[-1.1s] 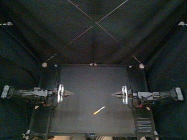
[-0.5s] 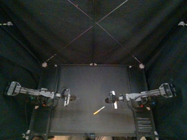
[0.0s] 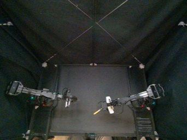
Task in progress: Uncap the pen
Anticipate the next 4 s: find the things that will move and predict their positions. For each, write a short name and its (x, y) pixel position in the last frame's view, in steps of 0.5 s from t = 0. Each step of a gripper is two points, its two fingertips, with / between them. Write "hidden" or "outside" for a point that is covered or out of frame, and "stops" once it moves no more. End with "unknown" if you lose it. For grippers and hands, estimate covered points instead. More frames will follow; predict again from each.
white pen with yellow cap: (99, 110) (99, 110) (99, 110) (98, 108) (94, 102) (91, 95) (90, 95) stops
robot's left gripper: (78, 100)/(78, 102) (78, 99)/(78, 102) (78, 99)/(78, 102) (78, 99)/(78, 102) (79, 91)/(79, 97) (81, 91)/(81, 97) (84, 90)/(84, 96) (84, 91)/(85, 95) (84, 91)/(84, 95)
robot's right gripper: (106, 113)/(105, 106) (105, 113)/(103, 106) (105, 113)/(104, 109) (105, 113)/(104, 110) (98, 103)/(98, 99) (95, 99)/(95, 96) stops

